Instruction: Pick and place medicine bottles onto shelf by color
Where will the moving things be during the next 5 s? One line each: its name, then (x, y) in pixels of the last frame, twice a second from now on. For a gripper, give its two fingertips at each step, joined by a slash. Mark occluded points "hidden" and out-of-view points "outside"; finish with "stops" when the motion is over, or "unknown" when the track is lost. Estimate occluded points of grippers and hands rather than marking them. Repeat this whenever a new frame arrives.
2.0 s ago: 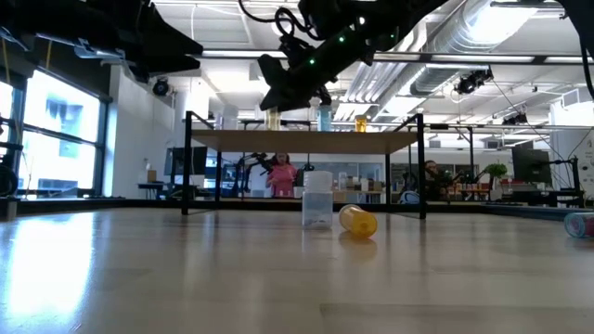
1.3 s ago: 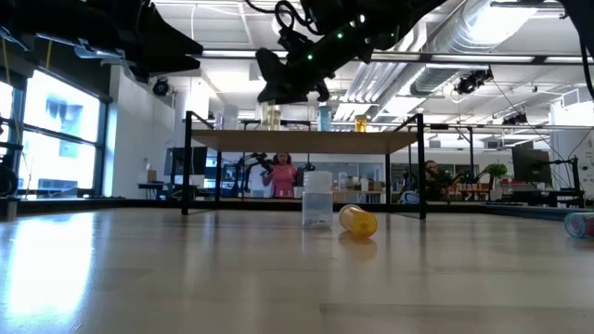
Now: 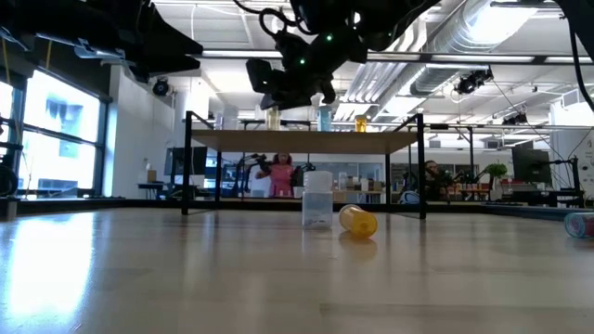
robot's left gripper: (201, 64)/(203, 51) (201, 64)/(203, 51) (201, 64)/(203, 51) (201, 64)/(203, 51) (199, 72)/(201, 60) (199, 72)/(201, 60) (195, 85)/(197, 75) (189, 98)/(191, 92) (187, 104)/(191, 100) (184, 108)/(189, 105) (190, 96)/(195, 91)
robot's right gripper: (263, 107)/(272, 109) (263, 110)/(271, 111) (262, 110)/(273, 112) (261, 108)/(274, 110) (251, 88)/(264, 90) (255, 82)/(268, 84) (244, 56)/(256, 60) (253, 20)/(263, 24) (249, 56)/(258, 60) (239, 94)/(248, 96) (240, 99)/(249, 99)

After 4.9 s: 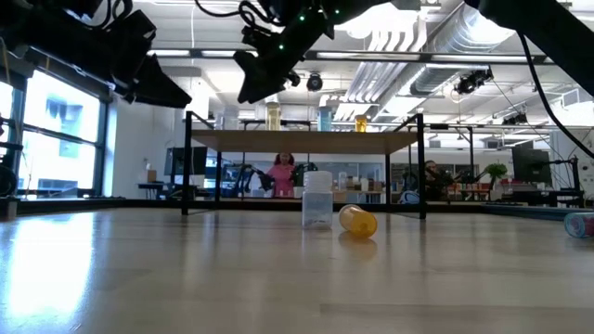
robot's left gripper: (186, 106)/(190, 102) (199, 66)/(209, 60) (219, 90)/(234, 86) (224, 110)/(241, 109) (217, 113)/(235, 114) (210, 116)/(229, 117) (205, 111)/(224, 114) (202, 111)/(222, 114) (202, 104)/(222, 108) (207, 83)/(223, 83) (223, 74)/(225, 60)
robot's right gripper: (240, 101)/(249, 102) (252, 50)/(261, 52) (273, 32)/(281, 34) (276, 39)/(285, 41) (277, 39)/(286, 41) (277, 39)/(286, 41) (277, 39)/(286, 42) (278, 41)/(287, 44) (279, 43)/(288, 45) (300, 37)/(307, 38) (328, 35)/(333, 36)

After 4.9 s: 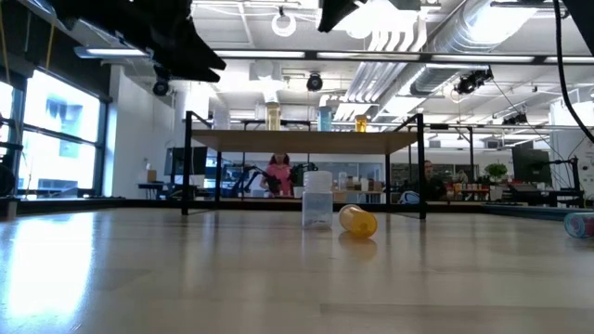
robot's left gripper: (219, 79)/(225, 69) (223, 62)/(217, 39) (218, 66)/(210, 42) (218, 66)/(210, 43) (217, 67)/(209, 44) (217, 68)/(210, 43) (216, 76)/(212, 53) stops
robot's right gripper: (321, 33)/(326, 34) (352, 38)/(354, 42) (379, 38)/(380, 43) (437, 54)/(440, 61) (523, 64)/(520, 72) outside outside outside outside outside outside

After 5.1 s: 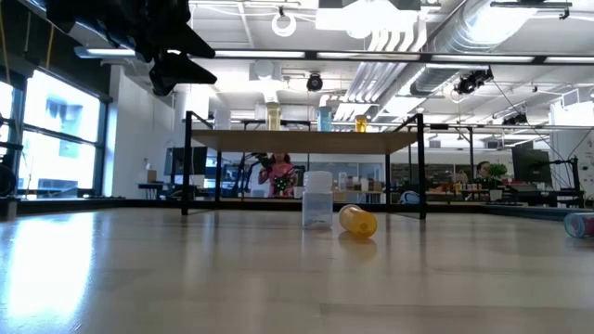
orange pill bottle: hidden hidden hidden hidden hidden hidden hidden hidden hidden (395, 38) (383, 52)
robot's right gripper: outside outside outside outside outside outside outside outside (522, 1)/(513, 12) (403, 14)/(401, 19) (388, 35)/(387, 38)

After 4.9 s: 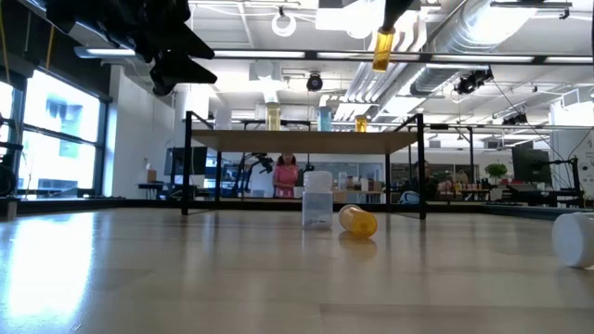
orange pill bottle: (383, 49) (384, 64) (375, 98) (373, 106) (371, 113) (369, 119) stops
robot's right gripper: (387, 32)/(386, 34) (387, 52)/(387, 55) (376, 86)/(376, 89) (366, 109)/(367, 112) stops

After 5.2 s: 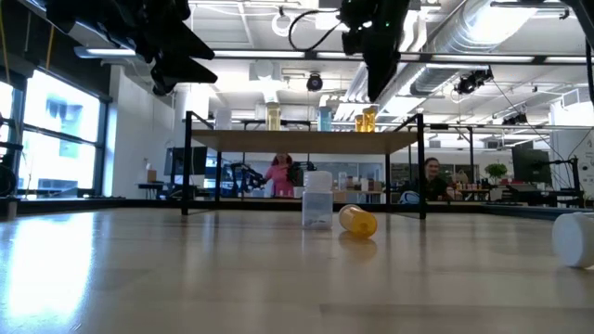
clear square bottle with white cap: (317, 200) (317, 200) (317, 200) (317, 200) (318, 200) (319, 200) (321, 200) (321, 200) (308, 166) (279, 108) (241, 71)
robot's left gripper: (216, 79)/(213, 58) (216, 79)/(213, 58) (221, 70)/(218, 48) (238, 74)/(234, 55) (268, 101)/(261, 86) (299, 146)/(295, 139) (322, 185)/(324, 183) (325, 187)/(328, 185) (323, 173)/(324, 170) (290, 90)/(289, 82) (230, 61)/(232, 58)
robot's right gripper: (371, 99)/(373, 103) (382, 72)/(384, 77) (410, 66)/(413, 74) (400, 56)/(400, 69) (390, 58)/(390, 72) (395, 55)/(394, 69) (395, 55)/(394, 69) (396, 57)/(395, 70) (400, 63)/(398, 76) (401, 65)/(399, 77) (399, 71)/(399, 82)

